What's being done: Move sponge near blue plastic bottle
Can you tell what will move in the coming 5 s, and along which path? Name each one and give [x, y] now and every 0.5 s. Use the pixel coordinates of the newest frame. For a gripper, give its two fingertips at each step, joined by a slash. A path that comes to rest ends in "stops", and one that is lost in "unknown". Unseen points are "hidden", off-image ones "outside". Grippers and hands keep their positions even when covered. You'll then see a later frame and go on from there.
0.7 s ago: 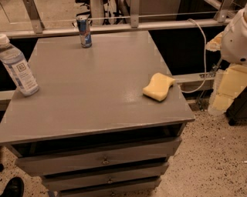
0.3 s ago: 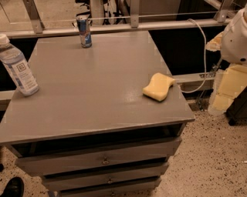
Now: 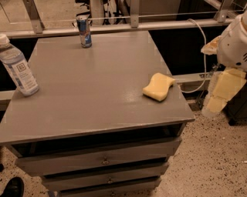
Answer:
yellow sponge: [159, 87] [159, 87] [159, 87] [159, 87] [159, 87] [156, 81] [154, 77] [145, 70] [135, 65] [119, 57] [95, 53]
robot gripper with yellow fingers: [207, 115]/[201, 51] [182, 116]/[183, 60] [170, 112]/[175, 64] [165, 107]/[171, 67] [159, 101]/[167, 69] [158, 93]/[161, 70] [156, 86]/[157, 68] [148, 80]/[148, 62] [139, 74]/[139, 57] [123, 67]/[122, 49] [98, 62]/[98, 45]

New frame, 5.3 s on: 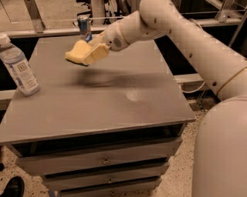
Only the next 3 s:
yellow sponge: [81, 53] [66, 63] [58, 68] [54, 71] [53, 73] [54, 76] [55, 78]
robot gripper with yellow fingers: [85, 63]/[84, 46] [70, 72]/[69, 54] [63, 77]/[62, 59] [58, 80]/[57, 62] [58, 82]/[60, 59] [61, 82]/[65, 53] [63, 83]/[71, 47]

